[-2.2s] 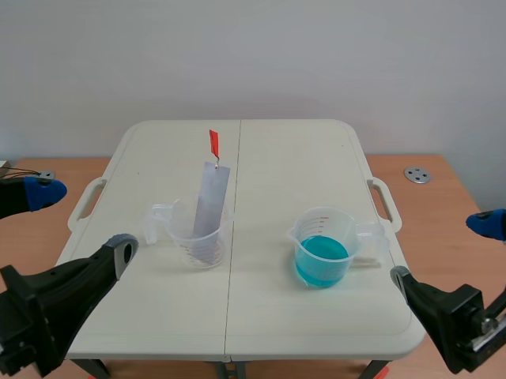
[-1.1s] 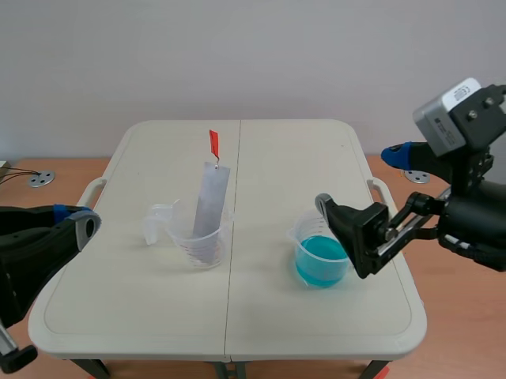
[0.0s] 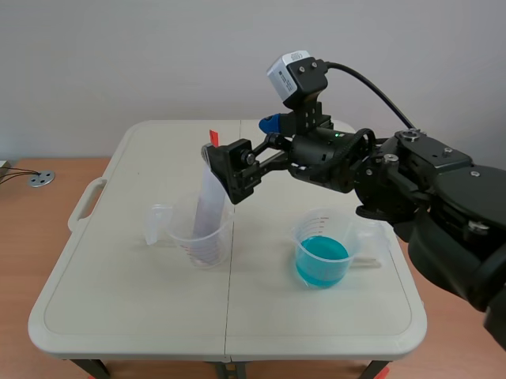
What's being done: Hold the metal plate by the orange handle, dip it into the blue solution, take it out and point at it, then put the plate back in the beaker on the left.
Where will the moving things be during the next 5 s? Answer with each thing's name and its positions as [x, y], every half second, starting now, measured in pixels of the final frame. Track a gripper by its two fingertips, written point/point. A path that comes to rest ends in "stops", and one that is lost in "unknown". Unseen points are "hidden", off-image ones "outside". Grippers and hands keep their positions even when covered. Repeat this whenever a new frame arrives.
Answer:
metal plate with orange handle: [210, 206] [210, 206] [210, 206] [210, 206] [202, 203] [193, 199] [186, 195] [176, 185] [172, 146] [196, 119] [235, 112]
robot's right gripper: [215, 151]/[267, 129] [194, 144]/[245, 128] [177, 153]/[222, 139] [190, 148]/[216, 141] [203, 144]/[204, 144] [176, 142]/[176, 142] [170, 142]/[171, 141] [151, 127]/[152, 126] [145, 81]/[146, 81] [162, 25]/[162, 25] [226, 22]/[226, 21]

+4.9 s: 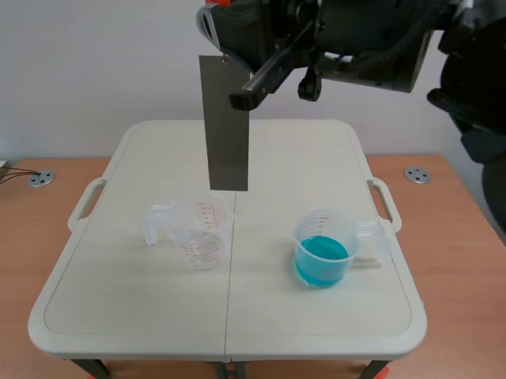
metal plate with orange handle: [225, 112] [274, 112] [322, 111] [362, 111] [365, 113] [368, 111] [367, 110] [366, 111] [361, 119] [344, 146] [347, 168]
robot's left gripper: outside outside [23, 276]/[23, 276] [131, 234]/[131, 234] [215, 220]/[215, 220] [263, 196]/[263, 196] [279, 193]/[279, 193] [198, 165]/[198, 165] [2, 198]/[2, 198] outside outside
robot's right gripper: [210, 20]/[211, 19] [293, 31]/[293, 30] [374, 12]/[374, 12] [381, 16]/[382, 15] [382, 19]/[383, 19] [383, 12]/[384, 12] [383, 12]/[384, 12] [383, 12]/[384, 12] [386, 23]/[387, 23] [360, 61]/[360, 60] [359, 95]/[359, 94]

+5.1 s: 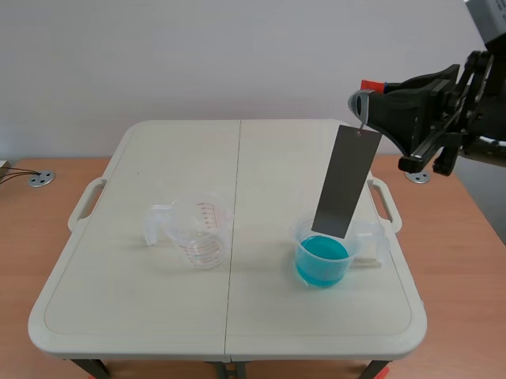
metal plate with orange handle: [347, 172] [346, 190] [340, 210] [333, 222] [334, 221] [334, 221] [334, 221] [334, 221] [334, 196] [334, 171] [335, 146]
robot's right gripper: [361, 101]/[361, 100] [367, 112]/[368, 112] [343, 170]/[344, 170] [336, 177]/[336, 177] [336, 176]/[336, 175] [336, 176]/[336, 175] [336, 176]/[336, 175] [336, 176]/[336, 175] [333, 155]/[333, 154] [336, 114]/[336, 114] [347, 61]/[348, 60]

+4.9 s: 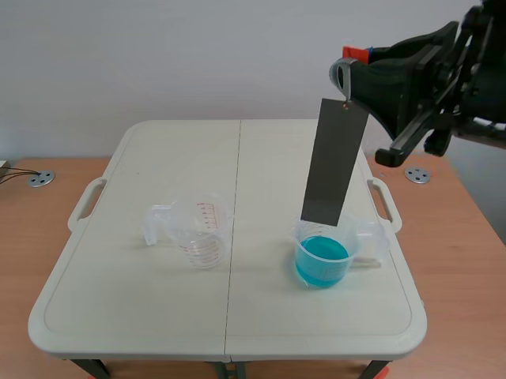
metal plate with orange handle: [334, 151] [337, 129] [337, 123] [337, 123] [337, 124] [337, 124] [337, 125] [337, 126] [319, 111] [289, 86] [242, 74]
robot's left gripper: outside [1, 268]/[1, 268] [117, 206]/[117, 206] [218, 211]/[218, 211] [252, 197]/[252, 197] [247, 195]/[247, 195] [79, 161]/[79, 161] outside outside outside outside
robot's right gripper: [342, 76]/[343, 76] [347, 37]/[348, 37] [345, 29]/[346, 28] [345, 31]/[345, 31] [345, 31]/[345, 31] [344, 31]/[345, 30] [344, 33]/[345, 32] [344, 33]/[345, 32] [344, 28]/[344, 27] outside outside

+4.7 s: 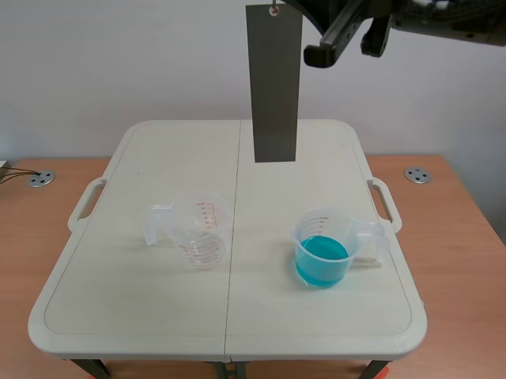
metal plate with orange handle: [274, 70] [221, 77] [180, 104] [173, 133] [171, 160] [187, 178] [192, 197] [196, 212] [199, 209] [203, 206] [205, 205]
robot's right gripper: outside outside [149, 12]/[149, 12] [135, 53]/[136, 53] [151, 91]/[152, 91] [167, 116]/[167, 116] [177, 145]/[177, 144] [178, 164]/[179, 163] [172, 169]/[187, 159] [162, 159]/[214, 130] [205, 147]/[253, 115]

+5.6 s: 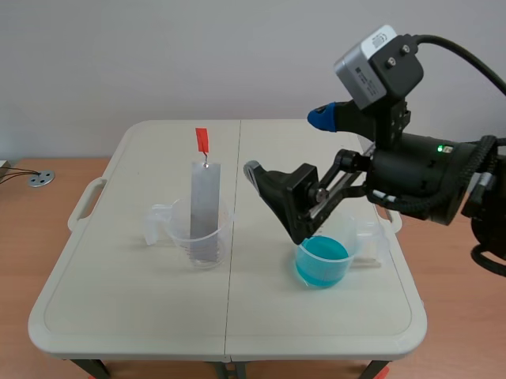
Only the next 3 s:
robot's left gripper: outside outside outside/[52, 267] [24, 247]/[106, 289] [29, 216]/[115, 259] [29, 197]/[119, 242] [29, 197]/[119, 242]
robot's right gripper: [257, 163]/[315, 119] [325, 193]/[387, 141] [374, 227]/[437, 169] [380, 246]/[442, 183] [380, 249]/[442, 186] stops

